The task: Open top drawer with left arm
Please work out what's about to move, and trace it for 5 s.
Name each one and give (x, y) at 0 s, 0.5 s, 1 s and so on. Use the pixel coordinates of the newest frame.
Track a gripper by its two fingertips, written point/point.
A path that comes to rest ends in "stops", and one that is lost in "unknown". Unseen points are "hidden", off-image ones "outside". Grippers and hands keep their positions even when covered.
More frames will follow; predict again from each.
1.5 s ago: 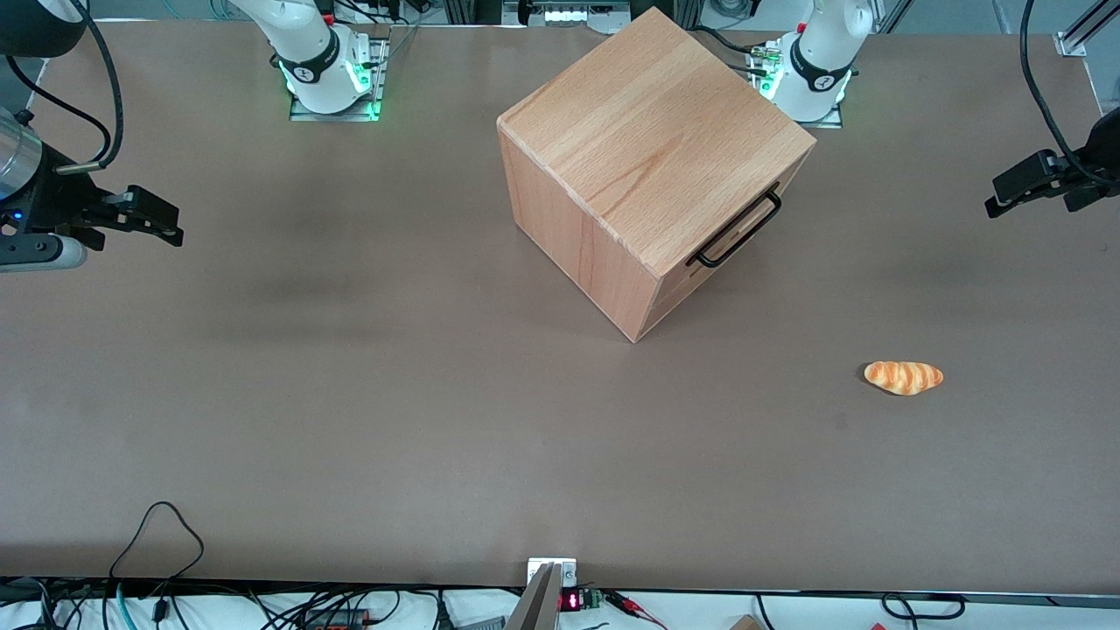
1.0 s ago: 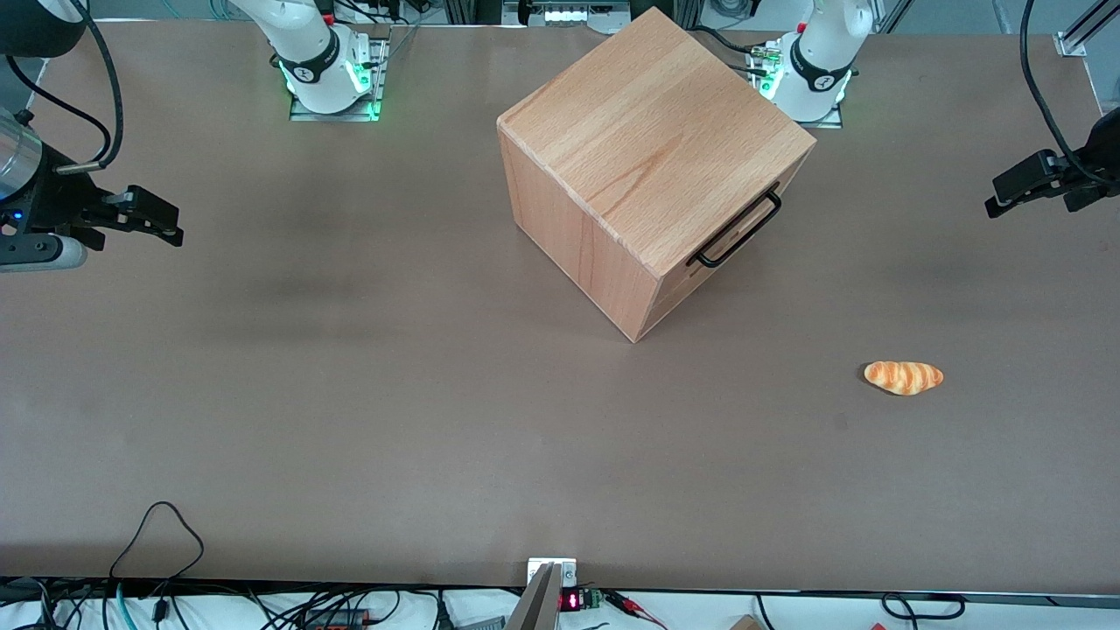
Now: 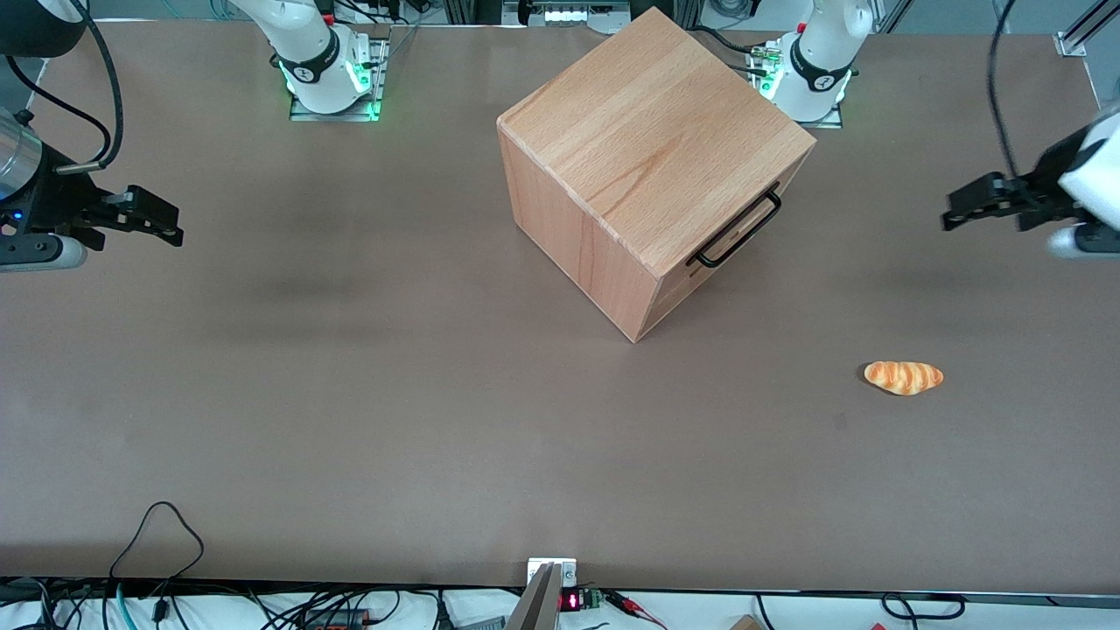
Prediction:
gripper: (950, 224)/(1021, 224) (839, 230)/(901, 247) (766, 235)/(812, 264) (744, 230)/(781, 270) (748, 234)/(775, 271) (746, 233)/(770, 268) (741, 229)/(765, 265) (738, 232)/(761, 266) (737, 234)/(758, 264) (741, 237)/(761, 266) (753, 248)/(773, 275)

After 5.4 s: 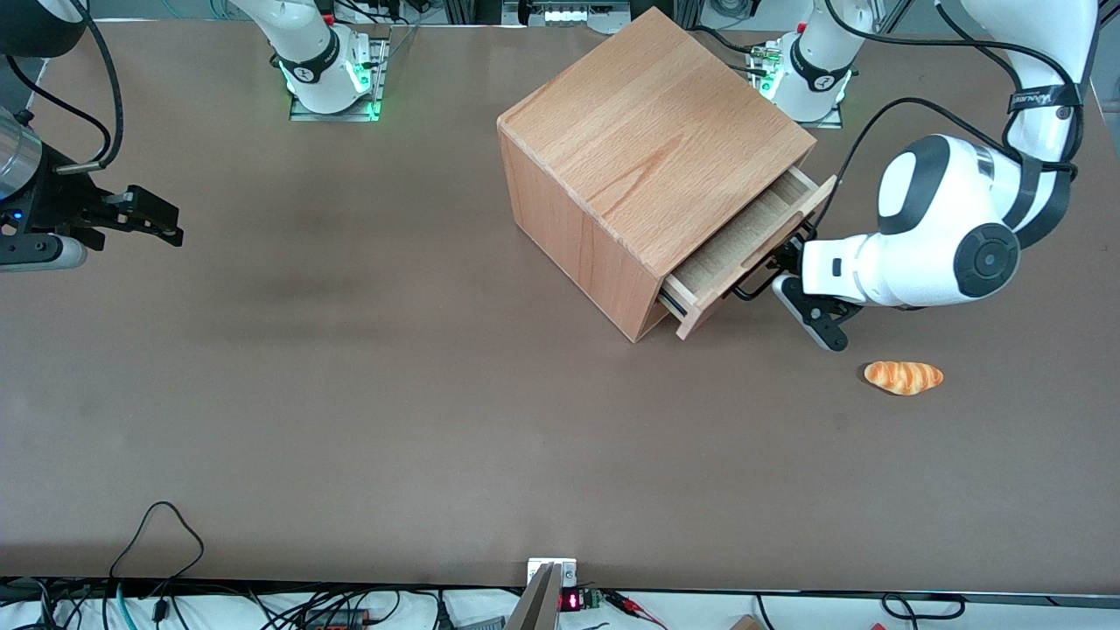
wooden top drawer with black handle: (697, 205) (716, 221) (734, 237) (748, 248) (755, 255) (761, 261) (761, 260) (758, 258) (755, 256) stops
gripper: (776, 266)/(798, 291) (794, 282)/(817, 308) (814, 299)/(837, 324) (828, 311)/(851, 335) (835, 317)/(858, 341) (841, 324)/(864, 348) (842, 323)/(866, 348) (840, 319)/(864, 344) (849, 307)/(873, 333) (850, 297)/(874, 322) (864, 297)/(890, 323)

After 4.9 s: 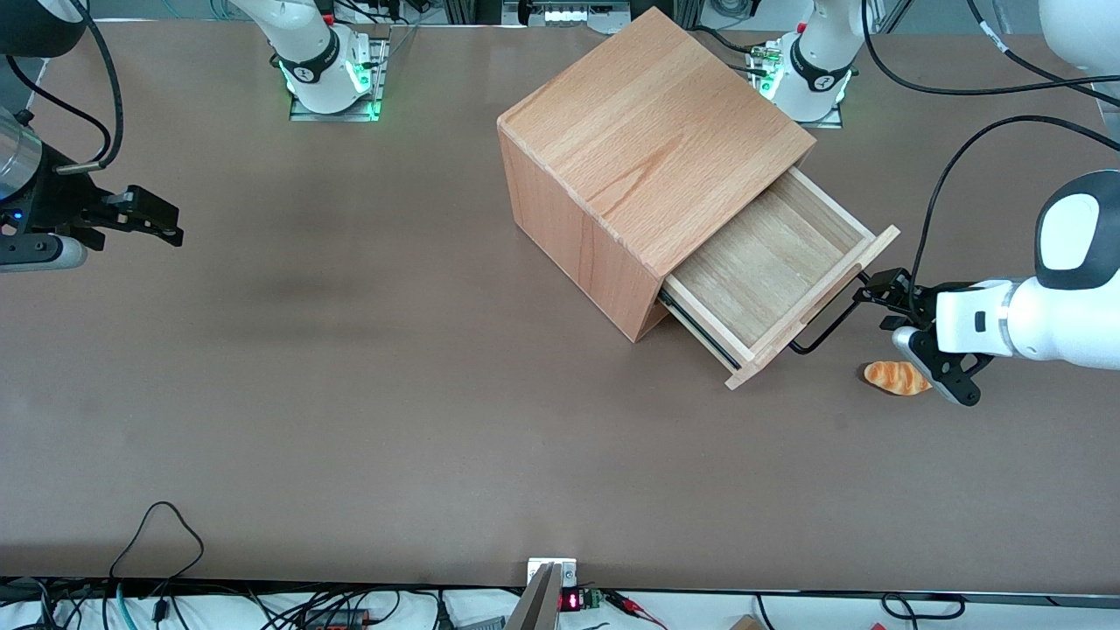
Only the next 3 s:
gripper: (862, 296)/(888, 322) (897, 308)/(927, 334) (947, 321)/(998, 338) (1029, 303)/(1102, 306) (1040, 274)/(1116, 274) (1001, 240)/(1078, 241) (976, 219)/(1050, 221)

